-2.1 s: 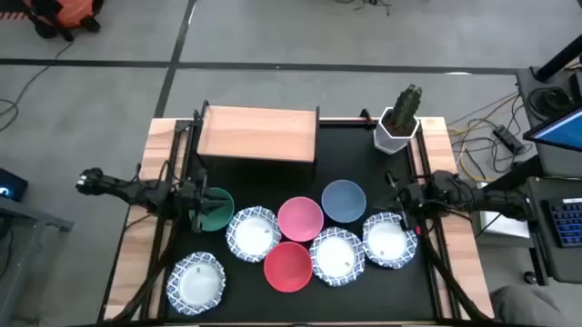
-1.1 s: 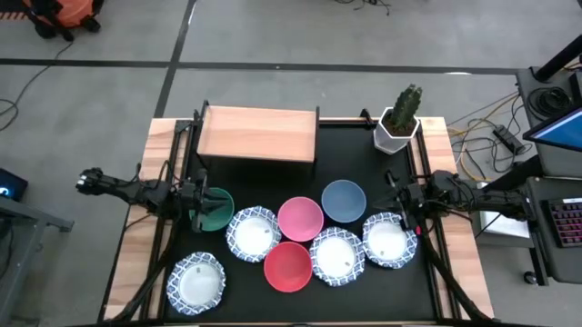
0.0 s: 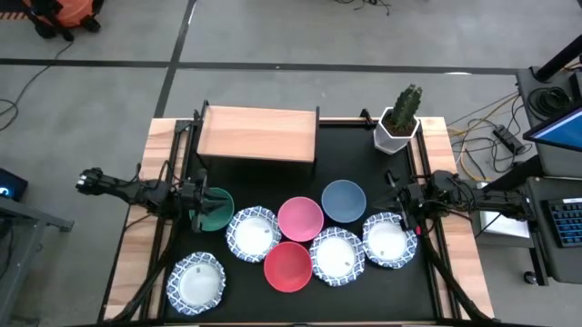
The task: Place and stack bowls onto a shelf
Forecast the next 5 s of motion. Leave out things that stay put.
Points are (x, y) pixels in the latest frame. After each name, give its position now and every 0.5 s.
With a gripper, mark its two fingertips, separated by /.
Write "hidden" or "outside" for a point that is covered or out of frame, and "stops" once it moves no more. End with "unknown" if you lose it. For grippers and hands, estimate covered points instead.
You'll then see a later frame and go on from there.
left gripper: (228, 199)/(227, 203) (228, 199)/(227, 203) (228, 199)/(227, 203) (228, 199)/(227, 203) (228, 199)/(227, 203) (227, 197)/(226, 201) (220, 185)/(219, 190) (221, 176)/(220, 180) (238, 200)/(236, 206) (246, 215)/(239, 221) (247, 223)/(235, 225)
right gripper: (373, 204)/(374, 208) (373, 204)/(374, 208) (373, 204)/(374, 208) (373, 204)/(374, 208) (373, 204)/(374, 208) (374, 202)/(375, 206) (380, 192)/(381, 196) (387, 183)/(387, 187) (391, 185)/(391, 189) stops

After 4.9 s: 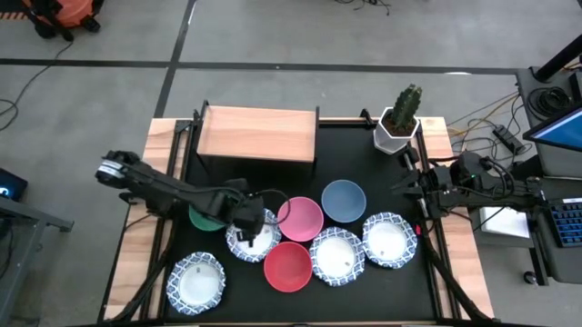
blue and white patterned bowl: (254, 233) (254, 233) (253, 235) (253, 232) (255, 215) (233, 126) (229, 124) (227, 125) (231, 126) (233, 131) (232, 131)
left gripper: (247, 223)/(236, 226) (244, 223)/(232, 222) (239, 223)/(234, 223) (239, 220)/(234, 220) (240, 205)/(235, 206) (220, 124)/(216, 127) (216, 119)/(211, 122) (215, 122)/(211, 124) (224, 129)/(218, 134) (231, 144)/(219, 153) (230, 192)/(217, 201)

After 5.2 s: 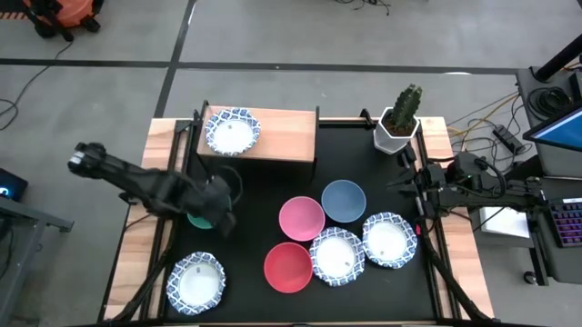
green bowl: (208, 207) (208, 207) (210, 208) (220, 211) (259, 182) (277, 138) (281, 130) stops
left gripper: (229, 211)/(216, 220) (223, 214)/(213, 223) (218, 217)/(212, 226) (220, 222)/(217, 228) (250, 195)/(247, 199) (267, 152)/(265, 157) (271, 140)/(268, 145) (278, 138)/(273, 148) (281, 167)/(273, 179) (283, 203)/(272, 214) (284, 214)/(274, 222)

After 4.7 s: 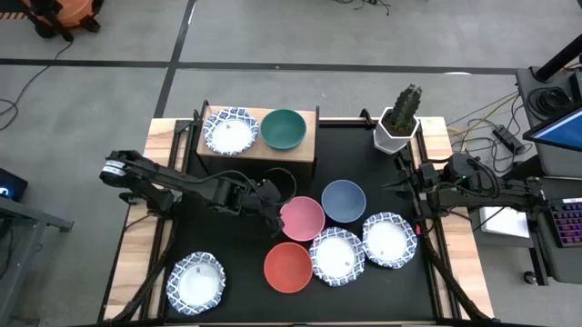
pink bowl: (302, 219) (301, 220) (300, 222) (294, 197) (286, 154) (280, 120) stops
left gripper: (284, 213)/(273, 223) (284, 214)/(275, 221) (284, 215)/(277, 219) (278, 190)/(273, 192) (269, 147)/(264, 150) (262, 112)/(257, 115) (264, 111)/(258, 114) stops

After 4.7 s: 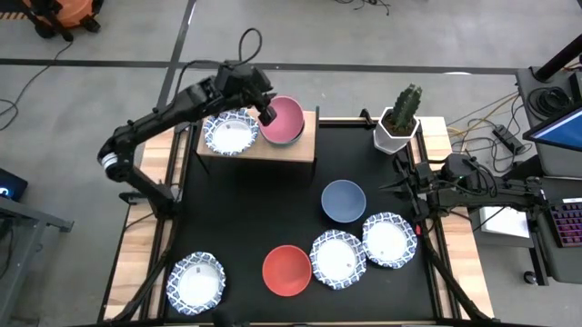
left gripper: (266, 111)/(261, 114) (267, 111)/(261, 114) (267, 112)/(262, 115) (267, 111)/(262, 114) (267, 114)/(260, 118) (274, 114)/(259, 126) (272, 117)/(259, 132) (272, 119)/(259, 135) (274, 151)/(261, 168) (268, 197)/(253, 213) (260, 225)/(243, 238)

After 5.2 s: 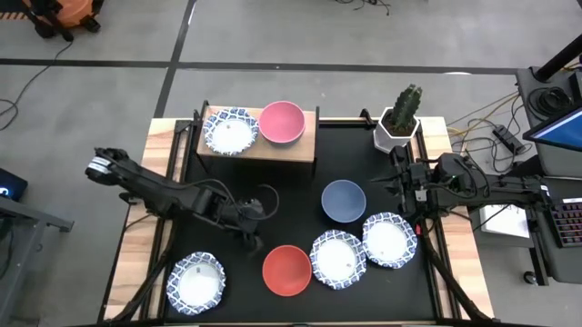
blue and white patterned bowl: (196, 283) (196, 283) (196, 283) (196, 283) (200, 281) (224, 256) (267, 196) (250, 164) (232, 133) (228, 128) (227, 129)
left gripper: (257, 235)/(241, 246) (237, 264)/(221, 269) (228, 277)/(216, 280) (219, 289)/(211, 292) (213, 296)/(208, 298) (226, 274)/(221, 277) (257, 220)/(252, 222) (243, 186)/(239, 188) (230, 151)/(225, 154) (235, 142)/(224, 149) (257, 175)/(244, 187)

